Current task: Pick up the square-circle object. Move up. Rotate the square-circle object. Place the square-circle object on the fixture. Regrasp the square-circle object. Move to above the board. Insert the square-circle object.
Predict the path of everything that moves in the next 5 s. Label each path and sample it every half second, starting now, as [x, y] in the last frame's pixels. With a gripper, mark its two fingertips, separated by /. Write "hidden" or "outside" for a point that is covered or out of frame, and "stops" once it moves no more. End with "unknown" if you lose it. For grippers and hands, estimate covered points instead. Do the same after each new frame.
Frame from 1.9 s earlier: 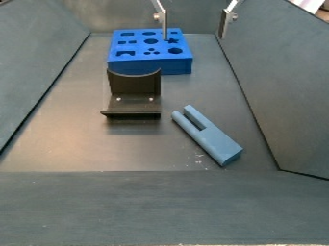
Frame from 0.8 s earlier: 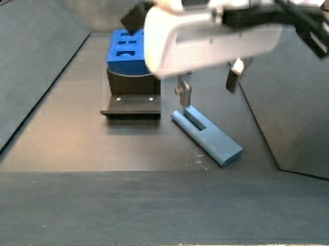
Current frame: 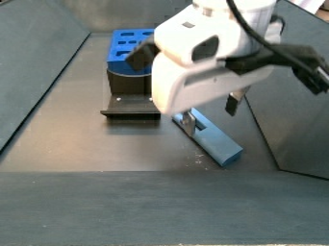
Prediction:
light blue two-pronged square-circle piece: [208, 136] [208, 136] [208, 136] [209, 136] [208, 136] [208, 127] [210, 112] [212, 97] [216, 92] [220, 91] [225, 90]
gripper: [192, 130]/[227, 114] [196, 147]/[228, 128] [201, 155]/[230, 135] [211, 150]/[224, 141] [209, 148]/[222, 139] [208, 146]/[222, 137] [213, 133]/[227, 124] [215, 114]/[228, 107] [213, 106]/[228, 101] [212, 104]/[230, 103] [212, 102]/[230, 106]

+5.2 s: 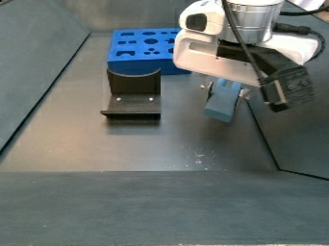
light blue two-pronged square-circle piece: [227, 90] [233, 91] [237, 95] [239, 100] [240, 105] [241, 110] [239, 114] [235, 115] [230, 117] [227, 124] [225, 132]
gripper: [212, 102]/[230, 106] [213, 100]/[229, 108] [215, 99]/[227, 109] [218, 98]/[224, 110] [221, 98]/[221, 110] [224, 99]/[218, 109] [226, 100]/[215, 108] [229, 102]/[213, 106] [230, 104]/[212, 104] [228, 112]/[211, 113] [236, 115]/[199, 117]

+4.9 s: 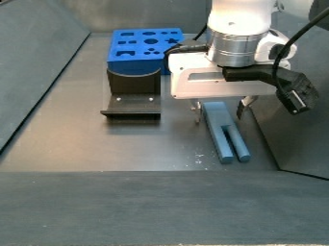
gripper: [236, 116]/[199, 118] [239, 104]/[201, 106] [243, 93]/[202, 94] [241, 88]/[206, 98] [235, 86]/[211, 103] [229, 83]/[217, 106] [222, 82]/[225, 108] [215, 82]/[233, 108] [210, 84]/[239, 106] [206, 86]/[243, 103] [203, 90]/[245, 99]

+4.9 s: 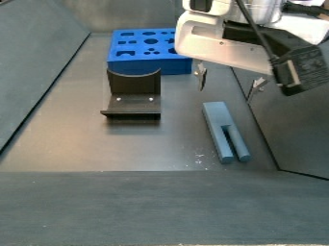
light blue two-pronged square-circle piece: [225, 132] [225, 132] [225, 132] [225, 132] [225, 132] [225, 132] [224, 129] [228, 116] [230, 105] [233, 92] [239, 78]
gripper: [203, 89]/[245, 100] [203, 93]/[244, 95] [204, 98]/[244, 98] [202, 109]/[241, 109] [201, 115]/[239, 115] [200, 118]/[237, 118] [209, 117]/[226, 117] [212, 105]/[230, 105] [213, 93]/[232, 94] [215, 81]/[235, 81] [219, 66]/[240, 67]

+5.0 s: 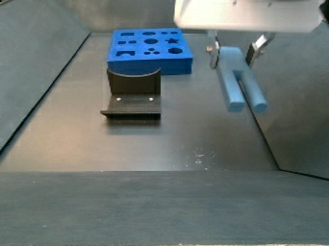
light blue two-pronged square-circle piece: [239, 78] [247, 57] [218, 30] [192, 14] [172, 13] [156, 20] [143, 27] [138, 35] [139, 45] [139, 56] [137, 70]
gripper: [219, 66]/[240, 67] [225, 45]/[247, 45] [201, 24]/[221, 25] [178, 12]/[197, 14] [159, 6]/[177, 8] [145, 17]/[163, 19] [132, 17]/[151, 18] [126, 15]/[144, 15] [126, 14]/[145, 13] [129, 44]/[145, 43] [119, 60]/[155, 60]

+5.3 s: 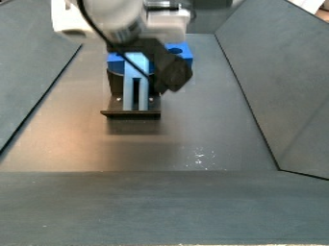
gripper: [116, 47]/[154, 47] [111, 17]/[152, 17] [130, 15]/[171, 14] [155, 15]/[196, 14] [169, 41]/[204, 44] [170, 52]/[201, 58] [172, 55]/[197, 60] [174, 58]/[191, 58] [179, 61]/[186, 50] [184, 63]/[184, 49] [185, 64]/[186, 49]

